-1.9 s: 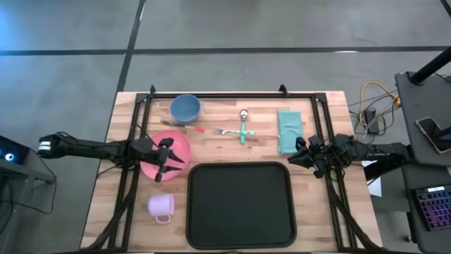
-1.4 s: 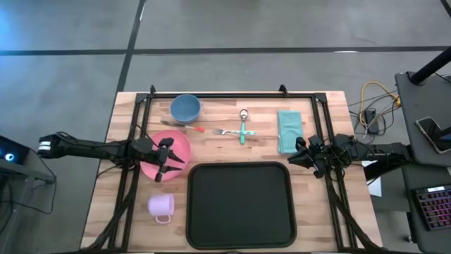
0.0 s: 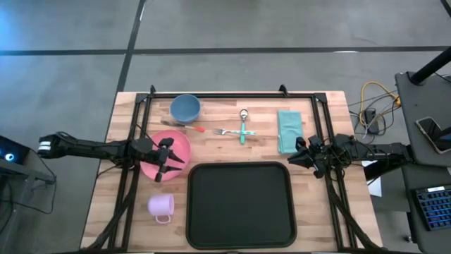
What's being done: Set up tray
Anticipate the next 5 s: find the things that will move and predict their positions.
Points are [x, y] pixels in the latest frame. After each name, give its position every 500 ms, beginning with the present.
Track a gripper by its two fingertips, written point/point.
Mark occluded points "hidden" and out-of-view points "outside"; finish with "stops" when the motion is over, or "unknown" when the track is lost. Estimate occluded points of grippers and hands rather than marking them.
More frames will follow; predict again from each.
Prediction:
robot's left gripper: [184, 165]/[182, 170] [184, 165]/[182, 170] [184, 165]/[182, 170] [184, 165]/[182, 170] [186, 159]/[185, 165] [188, 156]/[187, 158] [188, 157]/[188, 157] [190, 154]/[189, 153] [192, 151]/[191, 151] [198, 147]/[197, 147] [190, 141]/[190, 141]
robot's right gripper: [288, 162]/[287, 160] [288, 162]/[287, 160] [288, 162]/[287, 160] [288, 162]/[287, 160] [287, 161]/[287, 159] [292, 124]/[292, 124] [293, 122]/[293, 123] [292, 123]/[291, 123] [290, 122]/[289, 123] [278, 128]/[278, 129] [256, 133]/[260, 135]

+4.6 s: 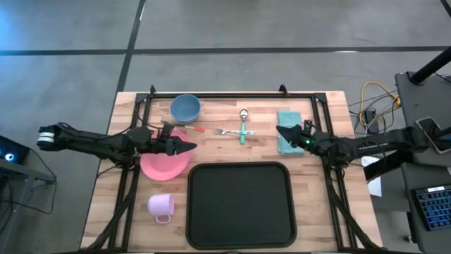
robot's left gripper: [197, 146]/[197, 146] [188, 141]/[188, 141] [180, 146]/[182, 146] [177, 139]/[180, 142] [174, 144]/[175, 148] [168, 147]/[169, 150] [163, 155]/[165, 158] [159, 157]/[161, 160] [166, 157]/[168, 160] stops
robot's right gripper: [275, 127]/[276, 128] [251, 132]/[256, 134] [247, 129]/[253, 131] [248, 128]/[253, 129] [248, 129]/[253, 130] [240, 134]/[245, 136] [217, 138]/[221, 140] [195, 144]/[200, 145] [185, 149]/[191, 150] stops

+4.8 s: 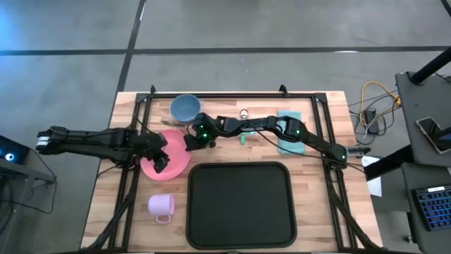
pink plate: [166, 155] [168, 154] [178, 147] [179, 145] [175, 149] [173, 152] stops
robot's left gripper: [168, 157]/[170, 160] [172, 155]/[174, 158] [173, 152]/[174, 155] [173, 152]/[174, 155] [172, 158]/[173, 160] [167, 161]/[168, 162] [166, 168]/[166, 168] [166, 176]/[166, 176] [149, 197]/[149, 197] [146, 212]/[146, 212] [146, 215]/[146, 215]
robot's right gripper: [187, 150]/[189, 150] [191, 145]/[191, 145] [201, 137]/[201, 137] [198, 136]/[201, 134] [195, 140]/[200, 134] [214, 149]/[217, 141] [215, 153]/[218, 145] [215, 158]/[216, 149] [209, 170]/[211, 161] [182, 188]/[188, 183] [178, 198]/[185, 195]

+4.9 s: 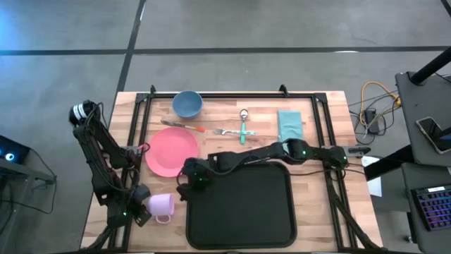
lavender mug: [161, 207] [168, 202] [175, 196] [176, 193] [175, 191] [178, 188] [190, 181] [201, 174] [205, 173] stops
robot's left gripper: [145, 216]/[145, 216] [153, 210]/[153, 210] [163, 202]/[163, 203] [165, 201]/[165, 201] [166, 202]/[166, 203] [164, 206]/[164, 207] [160, 209]/[160, 209] [160, 206]/[160, 206] [161, 204]/[161, 204] [161, 202]/[161, 202] [165, 195]/[165, 195]
robot's right gripper: [181, 199]/[187, 196] [177, 195]/[183, 192] [176, 193]/[183, 190] [178, 192]/[182, 190] [177, 189]/[177, 189] [177, 187]/[177, 187] [186, 176]/[186, 176] [209, 178]/[209, 178] [208, 180]/[208, 180] [209, 188]/[208, 183] [206, 178]/[205, 167]

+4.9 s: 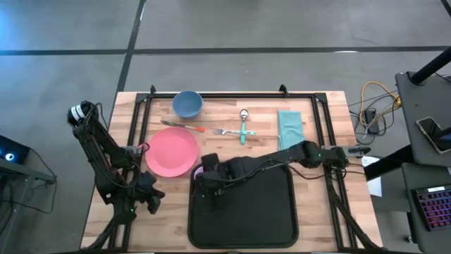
pink plate: [172, 152] [172, 152] [172, 152] [172, 152] [171, 152] [171, 149] [170, 146] [169, 147] [170, 147] [179, 144] [203, 161]
robot's left gripper: [165, 195]/[165, 196] [163, 188]/[163, 188] [163, 182]/[165, 186] [170, 171]/[172, 179] [173, 174]/[175, 181] [170, 167]/[173, 173] [172, 168]/[173, 170] [172, 168]/[172, 168] [174, 166]/[174, 166] [178, 162]/[178, 162] [194, 173]/[194, 173]
robot's right gripper: [207, 184]/[205, 174] [203, 148]/[205, 137] [214, 143]/[215, 133] [220, 140]/[222, 130] [214, 137]/[217, 127] [214, 136]/[217, 126] [216, 136]/[218, 126] [216, 135]/[219, 126] [216, 124]/[221, 114] [227, 117]/[234, 107] [250, 107]/[260, 102]

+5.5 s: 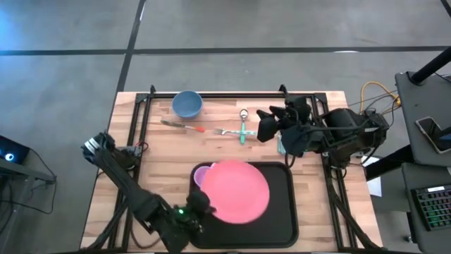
pink plate: [235, 192] [244, 203] [246, 205] [244, 209] [241, 212] stops
robot's left gripper: [215, 209]/[215, 209] [229, 223]/[229, 223] [233, 223]/[233, 223] [229, 228]/[229, 228] [227, 230]/[224, 236] [221, 213]/[217, 224] [188, 175]/[190, 186] [168, 146]/[173, 153] [170, 129]/[177, 134] [180, 126]/[184, 134] [188, 120]/[190, 127]
robot's right gripper: [258, 111]/[268, 108] [257, 120]/[267, 116] [256, 122]/[267, 117] [255, 128]/[265, 124] [255, 128]/[264, 125] [254, 131]/[264, 127] [254, 143]/[264, 138] [247, 137]/[257, 133] [217, 105]/[224, 103] [208, 111]/[214, 107] [241, 104]/[247, 97]

